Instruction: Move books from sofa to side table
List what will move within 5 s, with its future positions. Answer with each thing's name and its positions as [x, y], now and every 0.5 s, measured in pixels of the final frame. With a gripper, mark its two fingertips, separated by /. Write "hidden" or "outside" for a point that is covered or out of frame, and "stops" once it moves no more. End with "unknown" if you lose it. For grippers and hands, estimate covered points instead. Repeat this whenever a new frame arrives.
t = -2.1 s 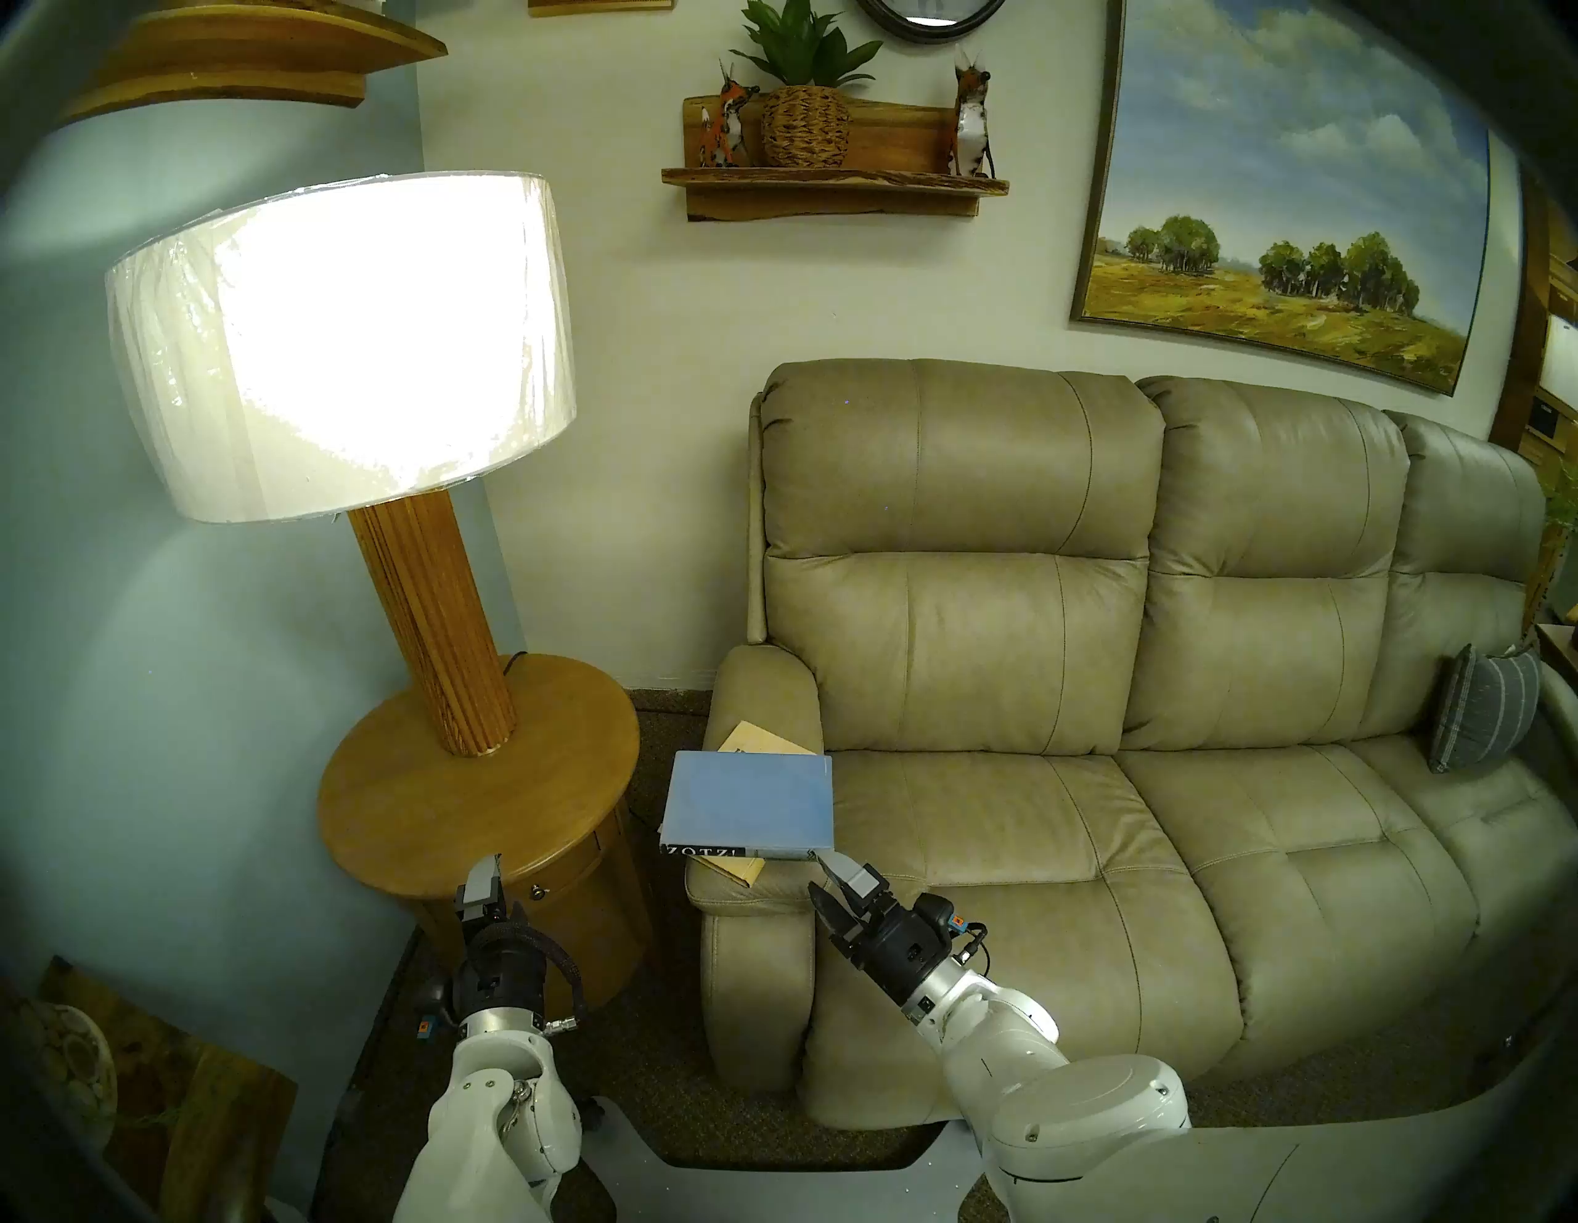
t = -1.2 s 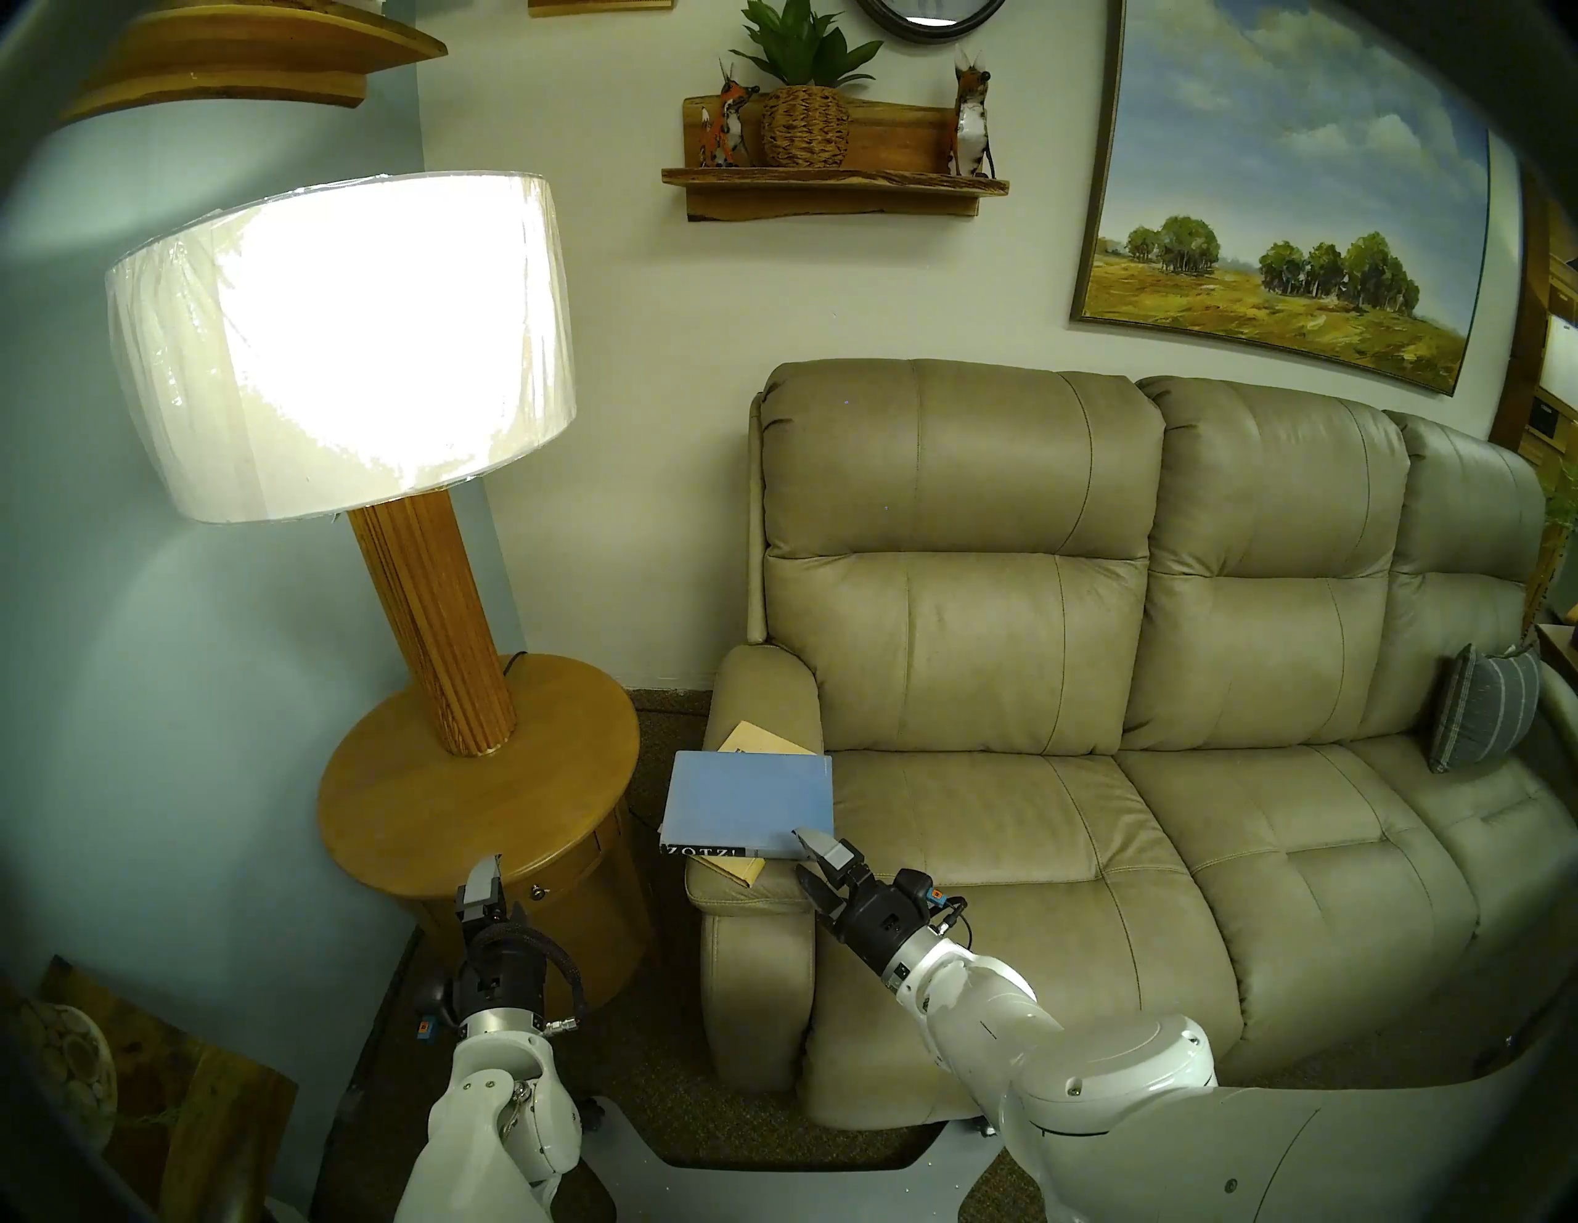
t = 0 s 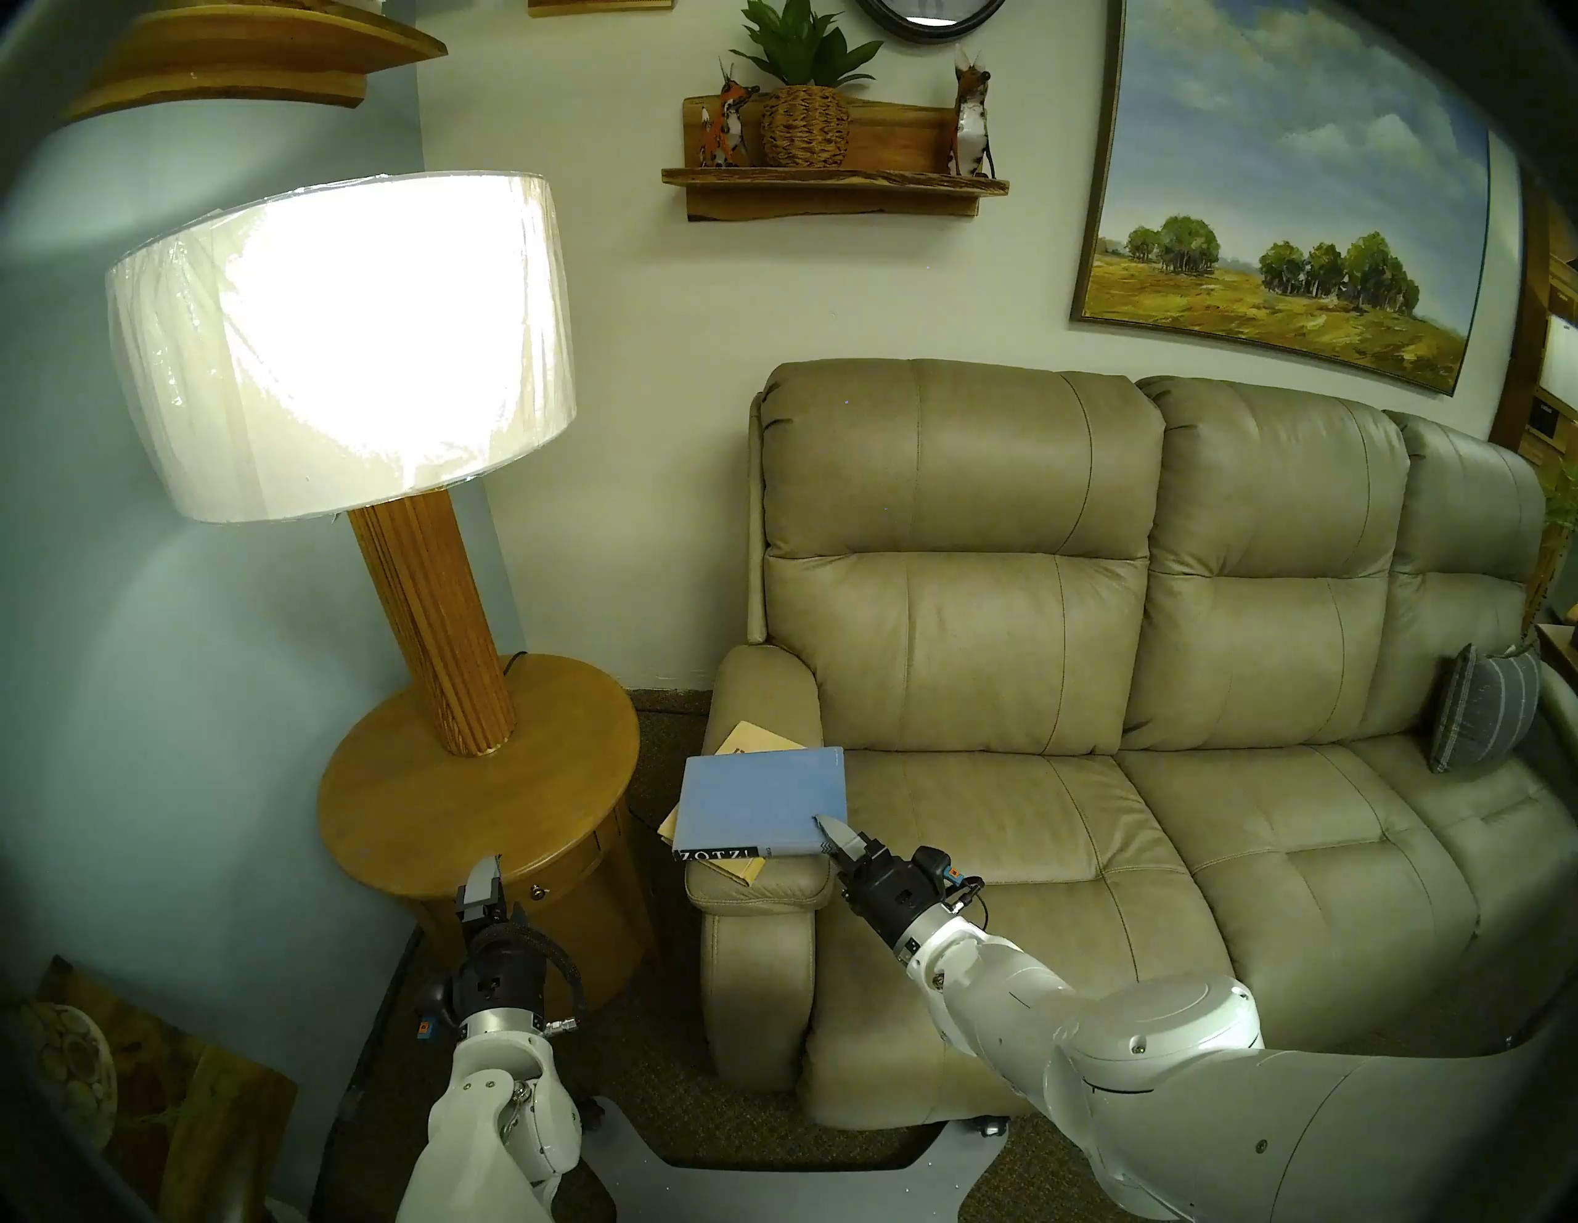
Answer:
blue hardcover book: [762, 801] [732, 785] [669, 784] [621, 817] [608, 834] [594, 851] [569, 855] [518, 841] [515, 817] [509, 799] [509, 787]
robot's left gripper: [518, 904]/[492, 858] [518, 903]/[492, 858] [518, 903]/[492, 857] [518, 904]/[492, 858] [517, 903]/[493, 858] [511, 887]/[505, 874] [494, 890]/[488, 878] [440, 870]/[433, 857] [439, 848]/[432, 834] [439, 836]/[433, 823] [442, 838]/[415, 787]
robot's right gripper: [819, 827]/[818, 819] [795, 811]/[796, 804] [730, 808]/[730, 800] [685, 839]/[684, 831] [662, 868]/[661, 861] [662, 876]/[662, 870] [676, 883]/[680, 849] [774, 864]/[787, 837] [806, 883]/[822, 856] [821, 885]/[838, 857] [829, 885]/[847, 857]

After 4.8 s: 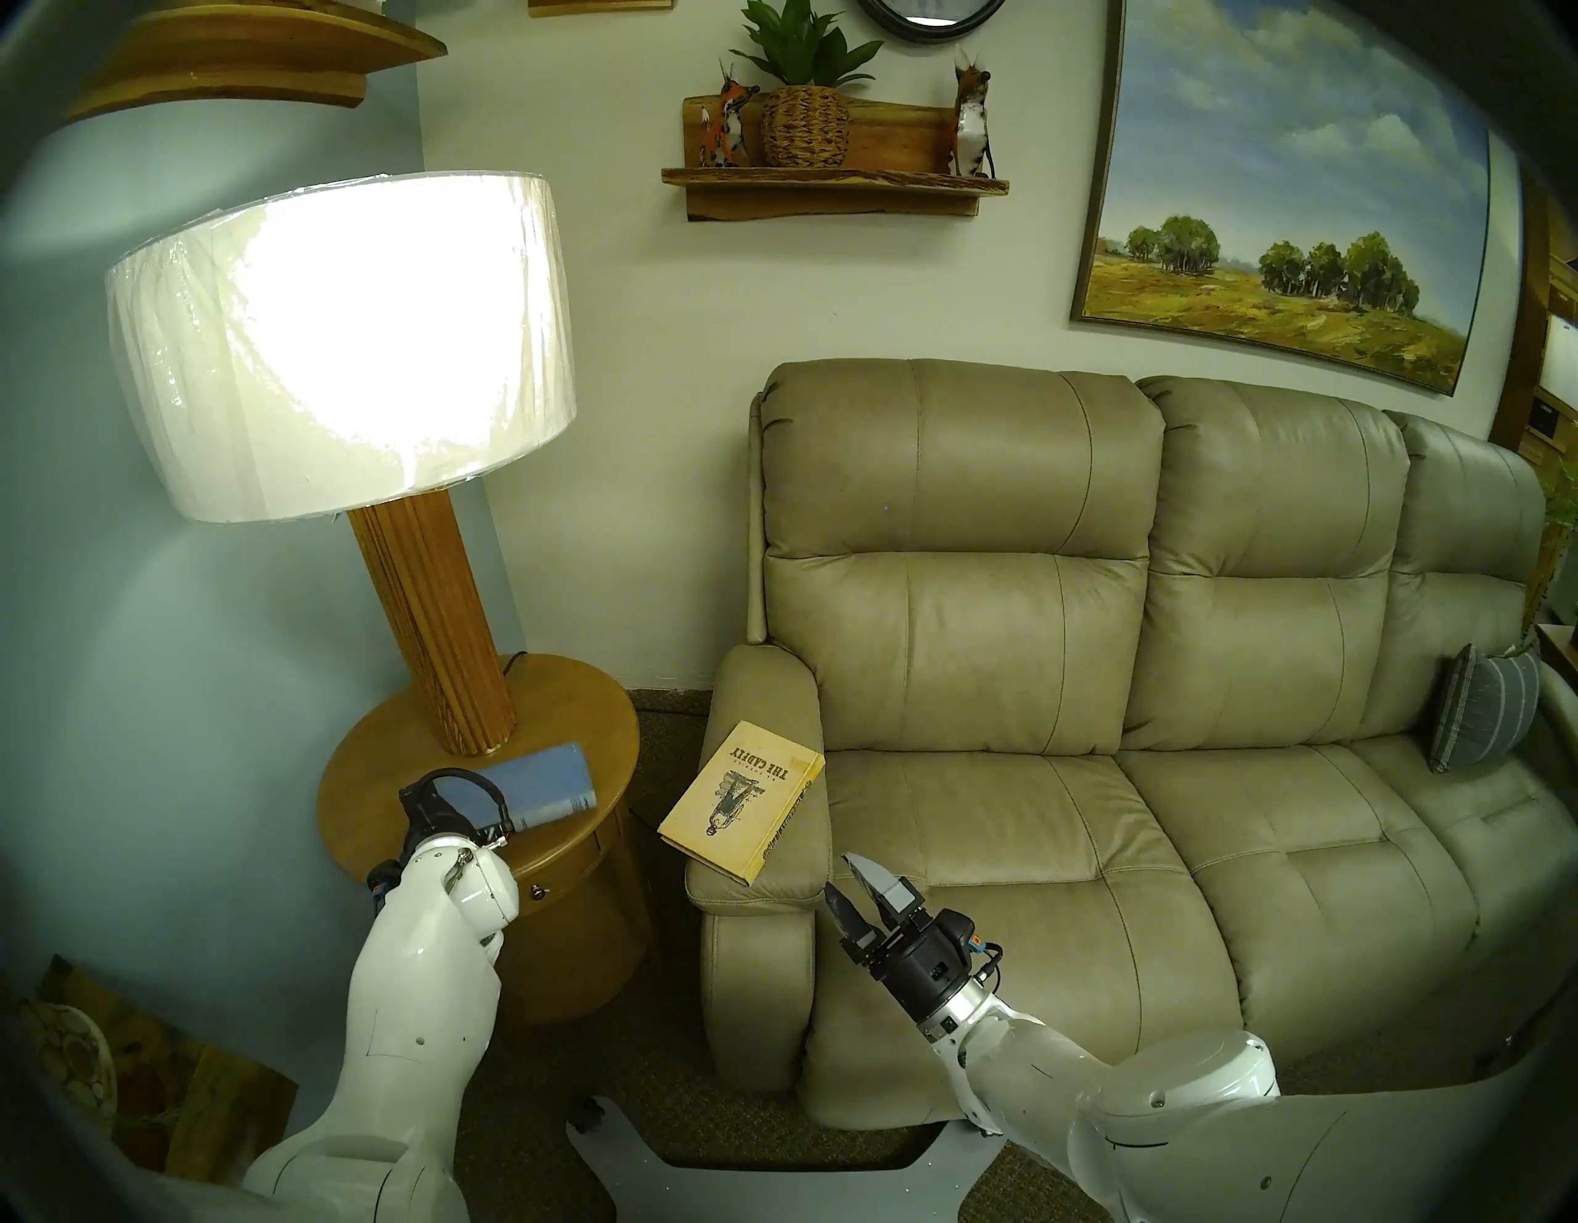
blue hardcover book: [508, 792] [510, 779] [516, 779] [523, 792] [525, 804] [525, 814] [523, 826] [521, 823] [528, 797] stops
robot's left gripper: [438, 828]/[428, 806] [436, 824]/[407, 773] [448, 813]/[416, 762] [451, 849]/[414, 800] [469, 868]/[427, 820] [476, 858]/[431, 810] [473, 897]/[427, 848] [465, 897]/[420, 850] [466, 848]/[421, 802] [464, 867]/[413, 825] [468, 858]/[425, 808]

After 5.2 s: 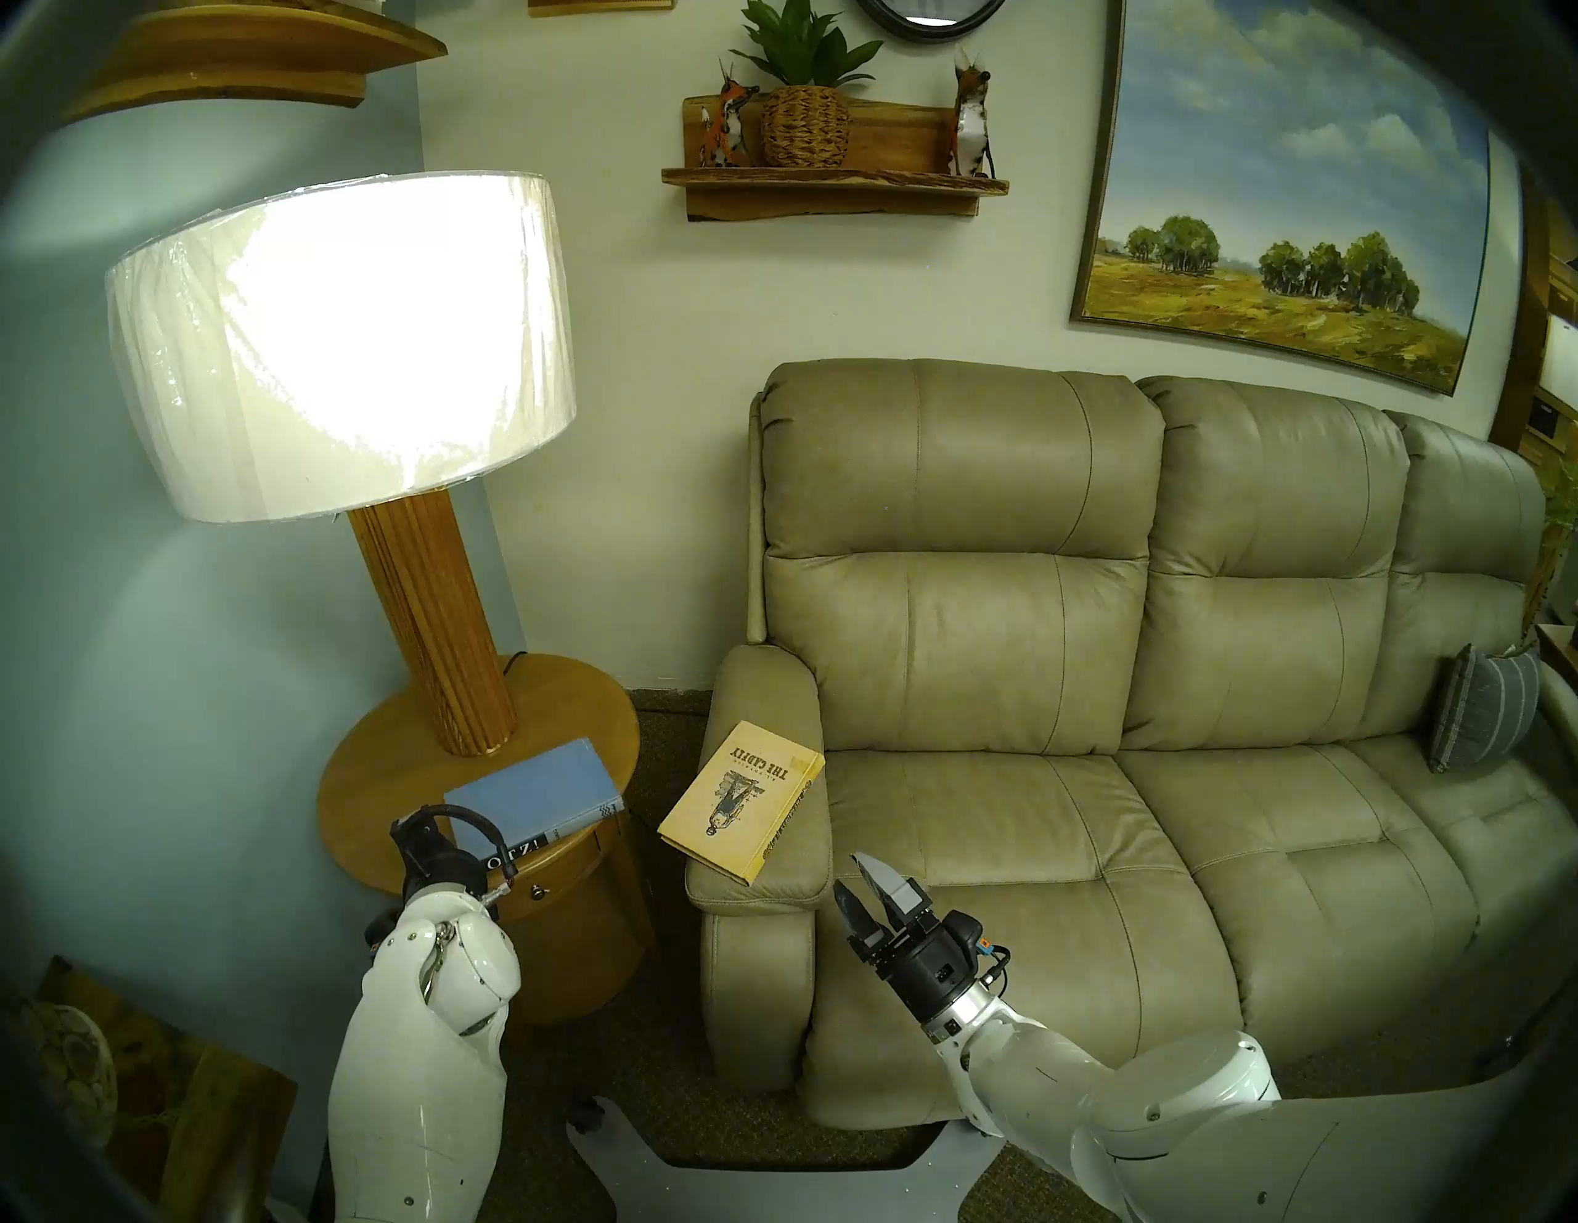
yellow book: [742, 801] [742, 801] [742, 801] [742, 801] [742, 801] [739, 799] [733, 796] [724, 796] [709, 793] [680, 786] [647, 794]
robot's left gripper: [465, 870]/[428, 817] [453, 892]/[425, 838] [452, 896]/[425, 847] [458, 879]/[429, 837] [453, 871]/[422, 831] [452, 870]/[421, 830] [453, 870]/[421, 829] [453, 868]/[421, 829] [489, 882]/[458, 843] [533, 903]/[501, 864] [559, 892]/[529, 852]
robot's right gripper: [836, 883]/[854, 856] [820, 854]/[830, 825] [800, 846]/[795, 810] [794, 836]/[780, 798] [789, 823]/[772, 783] [786, 818]/[768, 776] [784, 822]/[768, 782] [766, 803]/[763, 796] [753, 799]/[752, 794] [723, 792]/[722, 787] [693, 799]/[692, 794]

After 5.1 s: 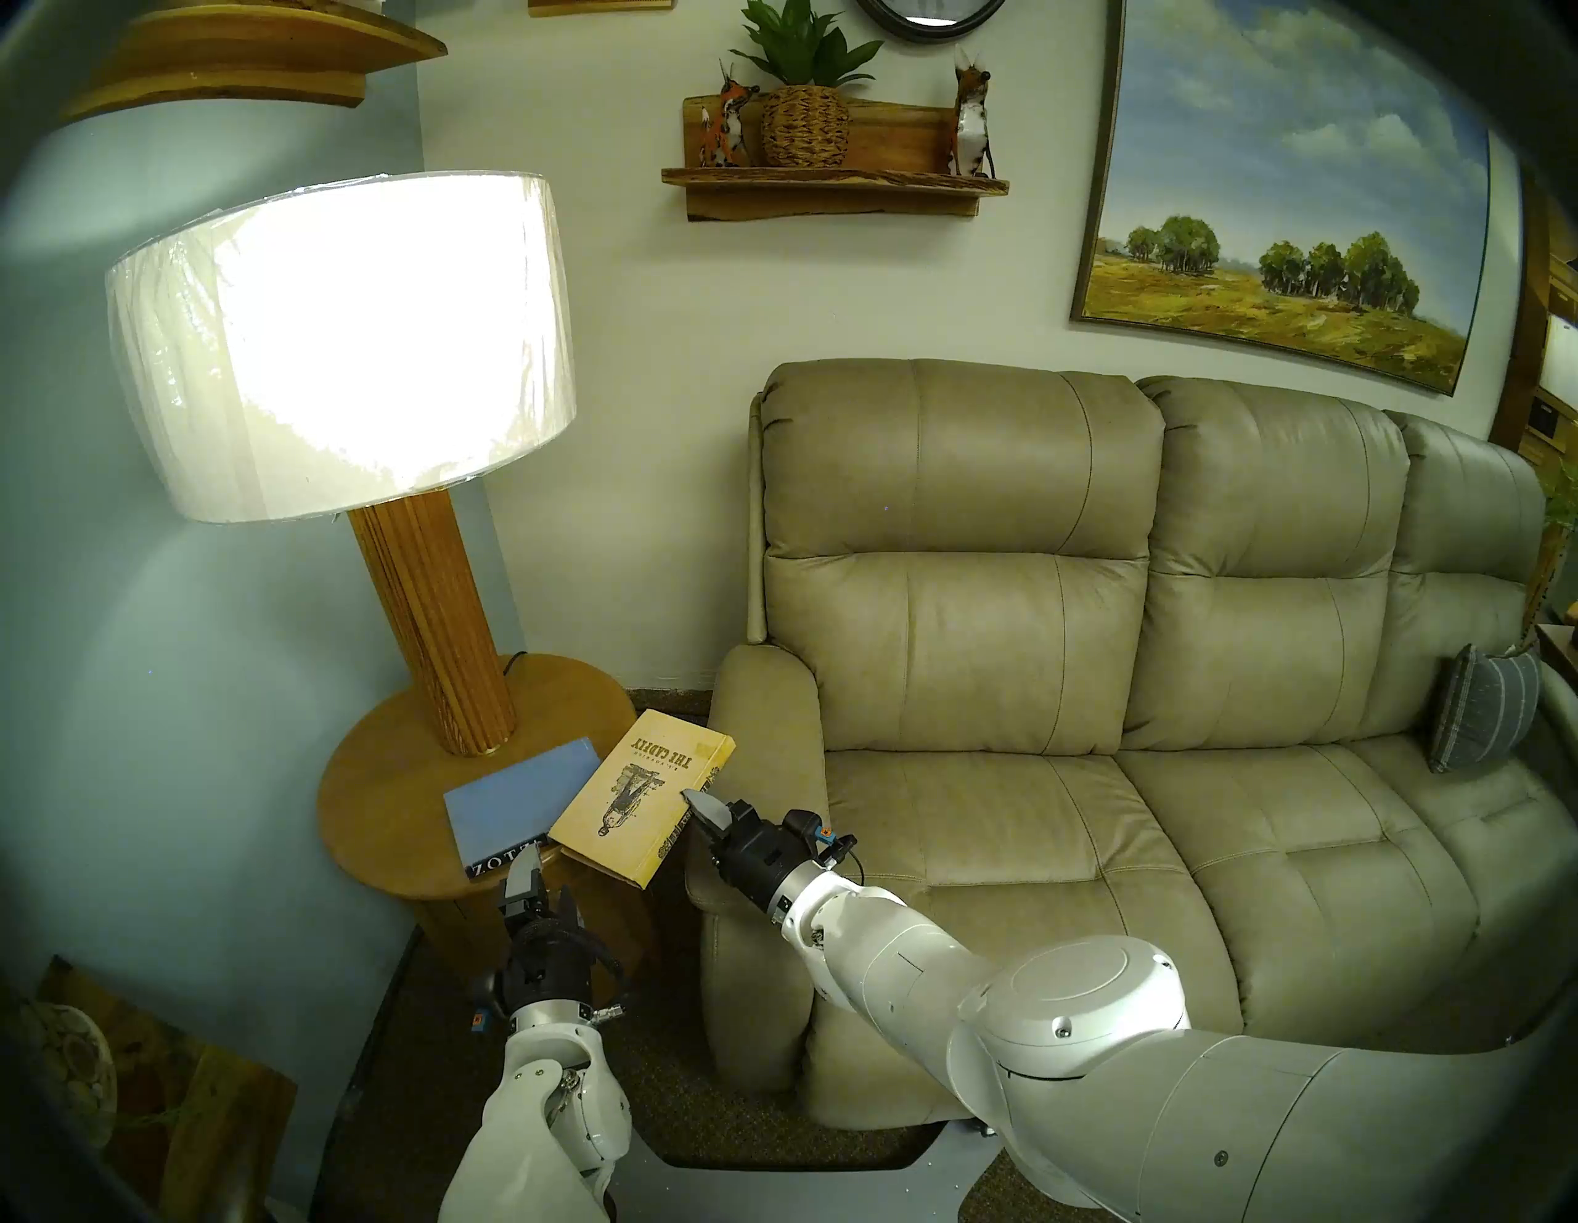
yellow book: [641, 796] [629, 801] [624, 801] [616, 811] [627, 806] [591, 808] [531, 801] [516, 803] [519, 808] [520, 817] [518, 823]
robot's left gripper: [565, 886]/[534, 846] [584, 884]/[553, 841] [586, 881]/[556, 837] [589, 855]/[560, 812] [583, 858]/[556, 815] [541, 833]/[530, 817] [477, 820]/[468, 808] [453, 838]/[443, 824] [461, 836]/[452, 821] [471, 865]/[445, 824] [459, 887]/[424, 837]
robot's right gripper: [689, 802]/[687, 798] [677, 807]/[676, 802] [672, 807]/[671, 802] [663, 820]/[663, 815] [666, 819]/[665, 815] [661, 831]/[658, 818] [704, 849]/[697, 815] [748, 844]/[746, 812] [765, 844]/[765, 813] stops

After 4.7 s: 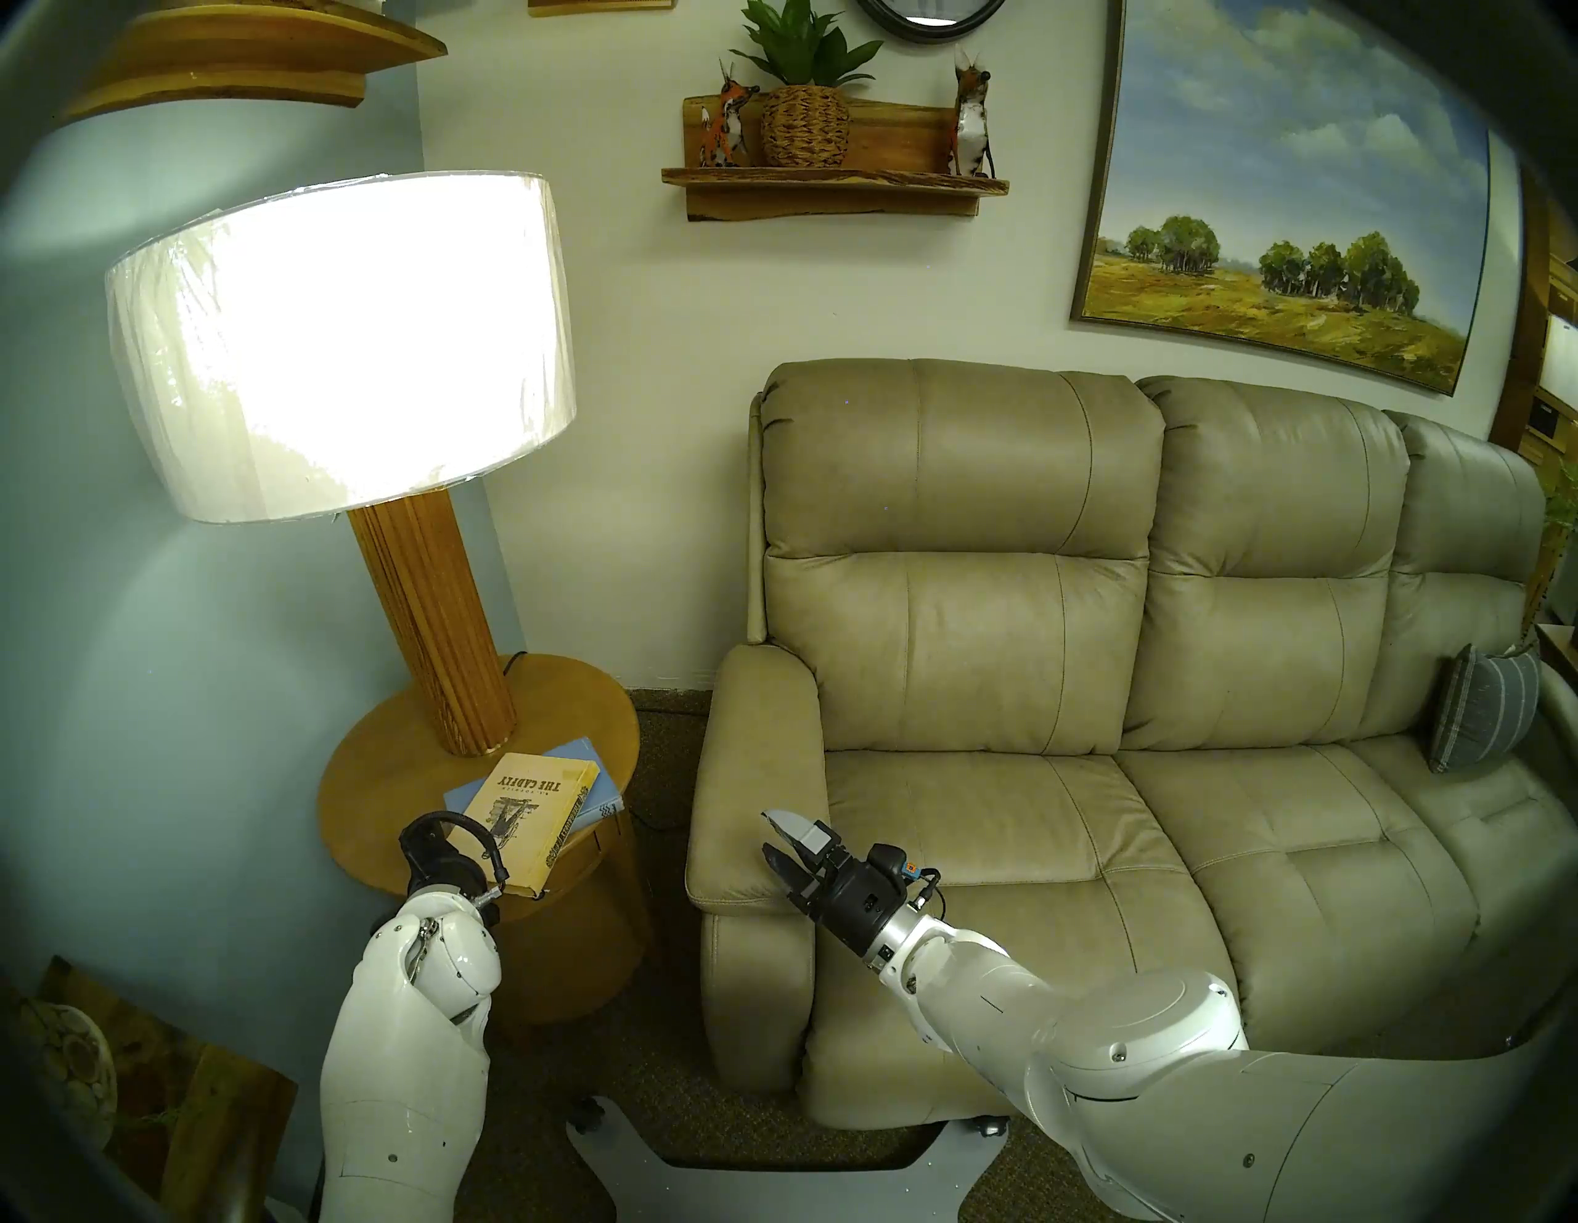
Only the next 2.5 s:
robot's left gripper: [472, 872]/[442, 828] [453, 884]/[418, 834] [438, 857]/[404, 807] [415, 853]/[381, 803] [423, 851]/[391, 801] [476, 877]/[449, 829]
robot's right gripper: [764, 846]/[765, 815] [769, 848]/[770, 817] [771, 850]/[772, 819] [774, 851]/[775, 820] [777, 850]/[780, 820] [811, 886]/[816, 860]

